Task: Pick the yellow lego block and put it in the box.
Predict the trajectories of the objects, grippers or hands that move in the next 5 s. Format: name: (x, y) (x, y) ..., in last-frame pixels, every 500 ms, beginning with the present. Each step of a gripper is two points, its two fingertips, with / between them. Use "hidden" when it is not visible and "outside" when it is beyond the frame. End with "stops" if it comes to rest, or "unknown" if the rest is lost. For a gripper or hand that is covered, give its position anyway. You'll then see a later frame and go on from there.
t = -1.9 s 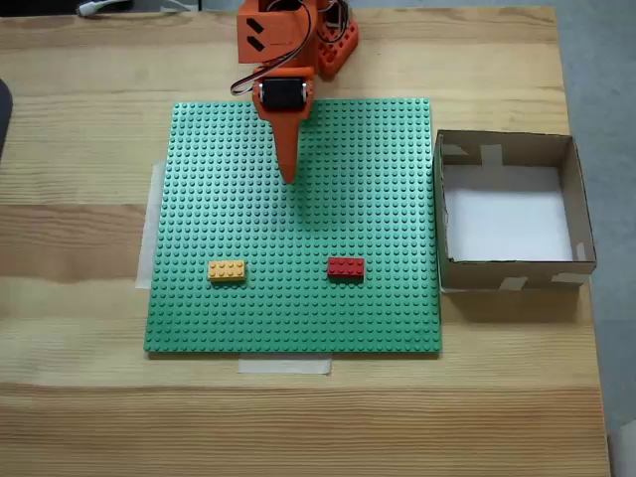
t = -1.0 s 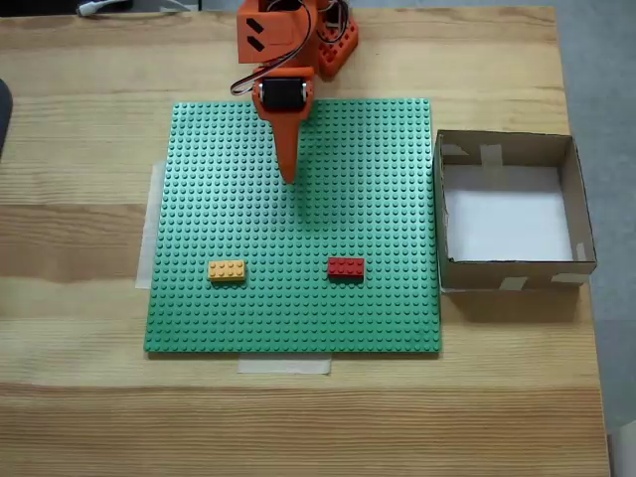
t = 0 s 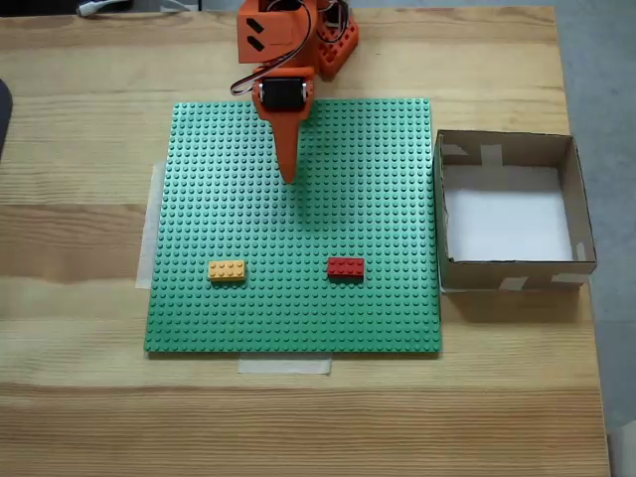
orange robot gripper: (288, 182)/(289, 179) (288, 182)/(289, 179) (288, 182)/(289, 179) (288, 182)/(289, 179) (288, 182)/(289, 179) (291, 182)/(292, 179) (280, 177)/(281, 174) (252, 182)/(254, 179) (220, 198)/(223, 194) (188, 214)/(192, 210) (185, 240)/(191, 226)

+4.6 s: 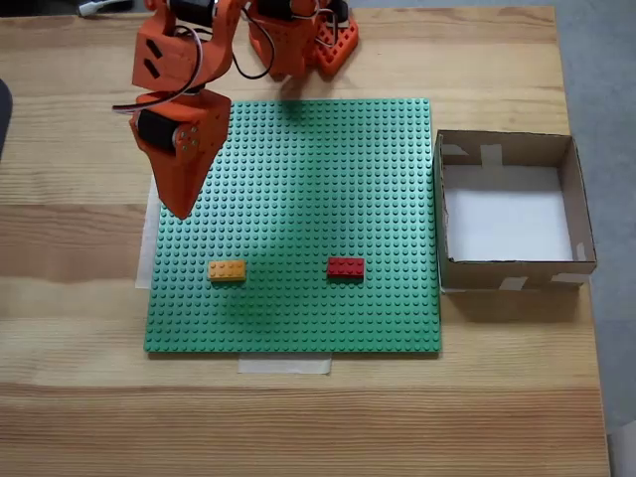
yellow lego block: (227, 270) (227, 270) (227, 270) (227, 270) (227, 270) (227, 270) (224, 267) (242, 252) (342, 191) (432, 146) (487, 167)
orange robot gripper: (182, 218)/(186, 213) (185, 246)/(193, 229) (189, 274)/(199, 245) (213, 296)/(219, 253) (215, 303)/(222, 258) (219, 303)/(224, 261) (216, 288)/(221, 259) (236, 263)/(239, 245) (340, 199)/(338, 185) (436, 152)/(428, 141) (494, 174)/(480, 162)

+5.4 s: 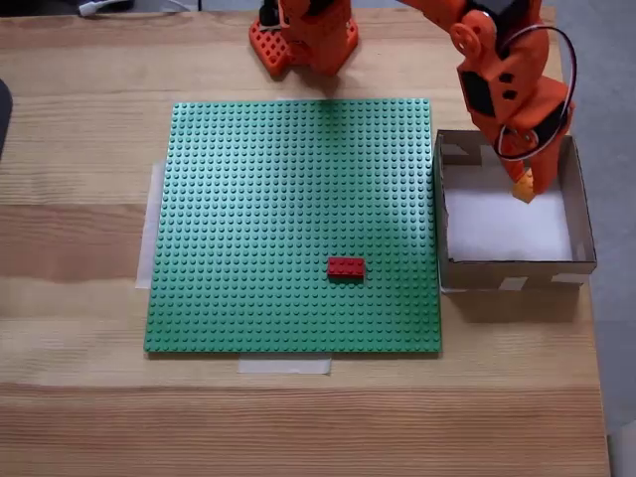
yellow lego block: (531, 184) (527, 217) (526, 231) stops
orange robot gripper: (541, 192)/(522, 180) (548, 195)/(522, 181) (484, 201)/(463, 189) (372, 209)/(364, 202) (285, 207)/(286, 202) (269, 195)/(270, 191) (270, 192)/(271, 188) (275, 185)/(276, 181) stops

